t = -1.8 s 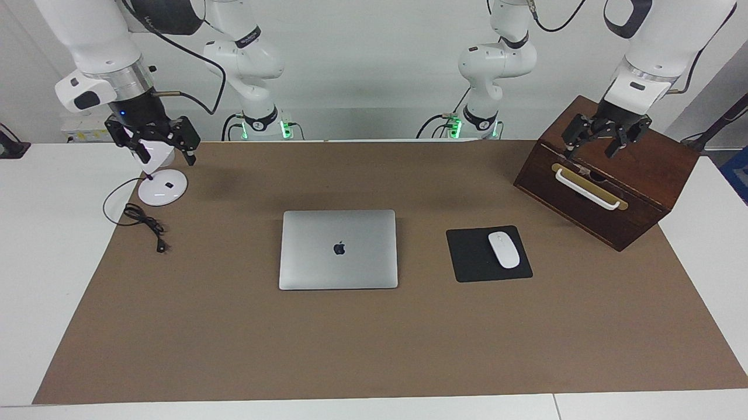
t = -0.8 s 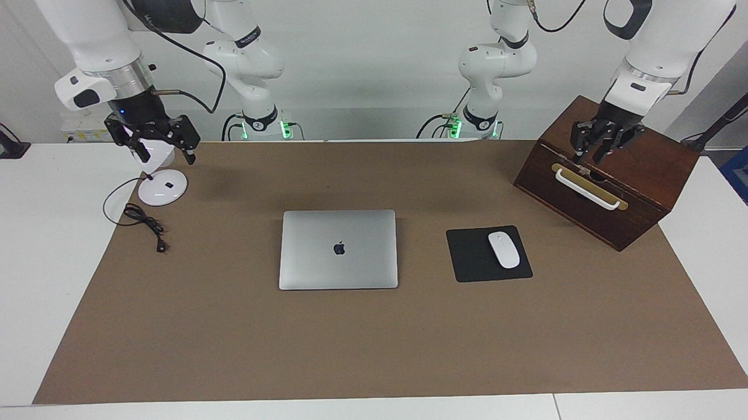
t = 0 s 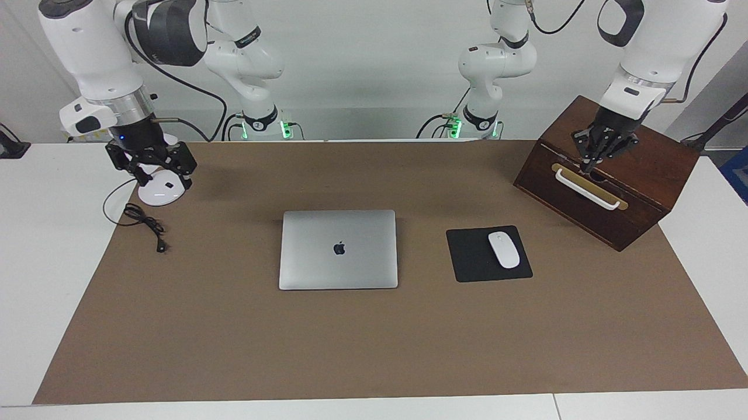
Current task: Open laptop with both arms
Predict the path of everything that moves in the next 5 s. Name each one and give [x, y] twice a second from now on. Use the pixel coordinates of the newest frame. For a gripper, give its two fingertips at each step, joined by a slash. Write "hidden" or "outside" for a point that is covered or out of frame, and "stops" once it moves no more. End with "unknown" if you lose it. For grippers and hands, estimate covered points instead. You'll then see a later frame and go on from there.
robot's left gripper: [585, 169]/[585, 169] [558, 177]/[559, 177] [521, 181]/[521, 181] [487, 185]/[487, 185] [450, 195]/[451, 195] [420, 212]/[421, 212] [406, 213]/[407, 213] [396, 210]/[396, 210] [393, 216]/[393, 216] [390, 222]/[390, 222] [389, 226]/[389, 227]
robot's right gripper: [146, 183]/[187, 186] [171, 196]/[202, 199] [221, 200]/[238, 209] [273, 202]/[283, 211] [303, 199]/[307, 209] [309, 185]/[314, 196] [308, 186]/[313, 198] [307, 197]/[311, 210] [308, 204]/[312, 217] stops

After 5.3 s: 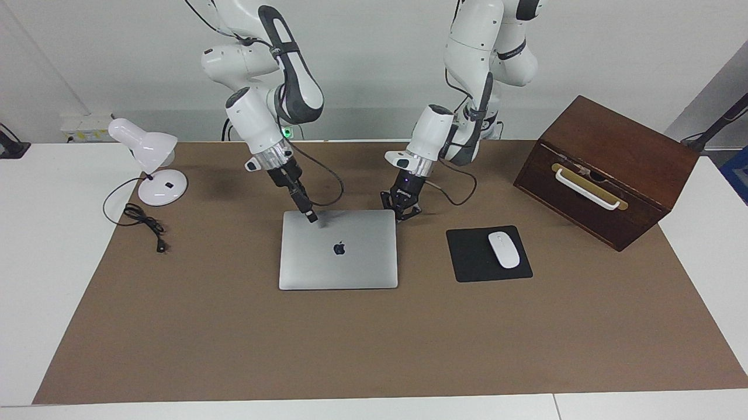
robot's right gripper: [309, 208]/[314, 221] [310, 209]/[315, 221] [312, 211]/[316, 223] [313, 214]/[318, 226] [314, 223]/[319, 234] [311, 232]/[315, 243] [308, 248]/[312, 257] [302, 259]/[304, 268] [305, 272]/[307, 283] [312, 270]/[313, 279] [302, 234]/[295, 232]

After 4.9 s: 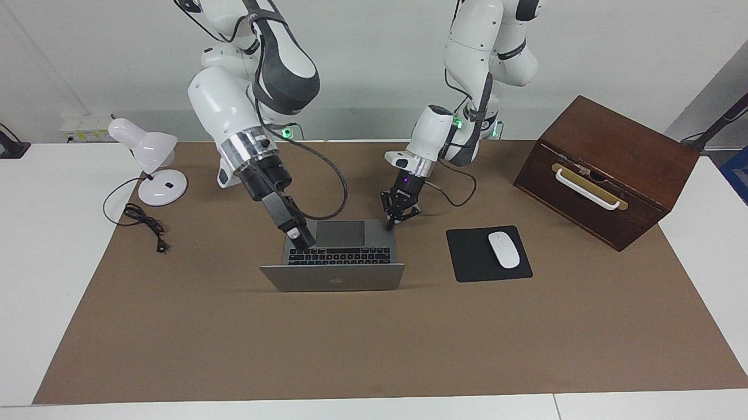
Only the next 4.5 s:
robot's left gripper: [389, 230]/[389, 230] [393, 231]/[394, 232] [411, 226]/[411, 226] [440, 219]/[441, 219] [484, 190]/[500, 195] [519, 170]/[558, 177] [561, 149]/[599, 152] [580, 117]/[620, 118] [578, 124]/[618, 124] [571, 123]/[611, 123]
robot's right gripper: [310, 247]/[305, 251] [227, 212]/[228, 182] [107, 234]/[141, 216] [136, 190]/[181, 184] [146, 142]/[190, 145] [162, 146]/[202, 149] stops

